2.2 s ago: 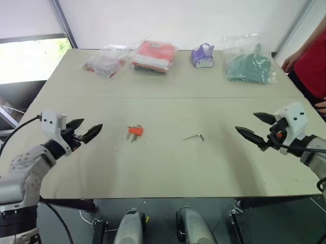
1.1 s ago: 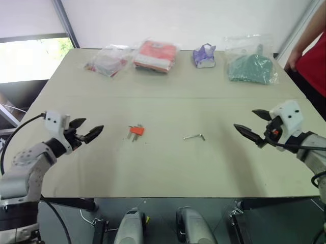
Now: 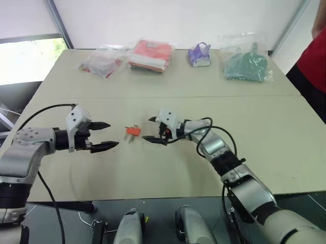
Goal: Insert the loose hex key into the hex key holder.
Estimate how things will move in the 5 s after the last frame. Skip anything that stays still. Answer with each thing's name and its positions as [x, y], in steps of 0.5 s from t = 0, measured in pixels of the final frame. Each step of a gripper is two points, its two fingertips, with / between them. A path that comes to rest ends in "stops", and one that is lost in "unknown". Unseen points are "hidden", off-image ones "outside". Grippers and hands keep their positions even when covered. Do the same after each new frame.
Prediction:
orange hex key holder: [133, 132] [132, 132] [134, 124] [139, 108] [144, 93] [145, 90] [144, 91] [144, 92] [138, 102] [144, 108] [150, 108]
left gripper: [111, 126]/[119, 143] [113, 127]/[122, 143] [118, 118]/[127, 134] [125, 104]/[134, 119] [132, 89]/[141, 104] [137, 85]/[144, 97] [141, 87]/[145, 96] [144, 90]/[147, 95] [140, 101]/[142, 105] [146, 108]/[148, 111] [152, 108]/[154, 111]
right gripper: [148, 119]/[142, 137] [139, 124]/[134, 141] [139, 117]/[135, 132] [143, 102]/[143, 115] [148, 87]/[150, 98] [149, 83]/[152, 97] [149, 84]/[152, 102] [148, 84]/[151, 106] [180, 98]/[179, 119] [195, 121]/[187, 137] [183, 132]/[176, 135]

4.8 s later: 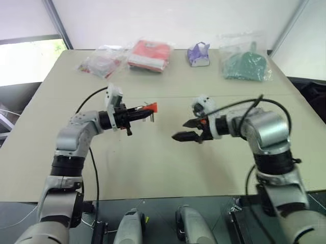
orange hex key holder: [150, 109] [151, 109] [150, 110] [151, 111] [149, 113] [151, 112] [154, 113] [152, 114] [153, 114] [154, 115] [154, 116]
silver L-shaped hex key: hidden hidden [193, 136] [194, 136] [194, 136] [194, 136] hidden hidden hidden hidden [187, 129]
left gripper: [151, 109]/[153, 111] [153, 109]/[155, 111] [152, 110]/[154, 113] [153, 111]/[155, 113] [151, 113]/[153, 115] [153, 112]/[155, 115] [156, 113]/[158, 116] [154, 114]/[156, 117] [155, 114]/[157, 117] stops
right gripper: [182, 126]/[172, 137] [186, 134]/[181, 135] [194, 129]/[189, 137] [197, 125]/[193, 139] [198, 125]/[194, 136] [189, 132]/[186, 131] [183, 138]/[179, 136] [181, 137]/[177, 135] [181, 135]/[178, 132] [182, 131]/[180, 128] [182, 129]/[181, 127]

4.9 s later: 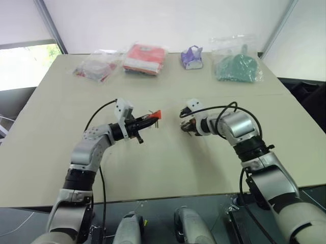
orange hex key holder: [154, 116] [153, 116] [152, 118] [153, 101] [161, 91] [164, 88] [162, 89] [159, 97] [160, 95] [160, 92] [160, 92]
silver L-shaped hex key: [186, 129] [189, 130] [186, 129] [176, 75] [170, 62] [168, 65] [170, 68] [170, 66] [169, 68] [169, 70] [168, 75]
left gripper: [156, 116]/[158, 118] [156, 116]/[158, 118] [154, 118]/[156, 120] [155, 101]/[157, 104] [164, 91]/[165, 94] [167, 88]/[168, 91] [165, 89]/[167, 92] [162, 98]/[164, 100] [163, 95]/[164, 98] [163, 93]/[165, 95] [163, 91]/[165, 94]
right gripper: [182, 129]/[181, 127] [181, 130]/[180, 129] [182, 130]/[180, 127] [174, 71]/[172, 72] [169, 55]/[166, 57] [167, 57]/[165, 59] [171, 60]/[168, 63] [171, 59]/[169, 62] [170, 61]/[168, 63] [169, 62]/[167, 64] [173, 62]/[168, 65]

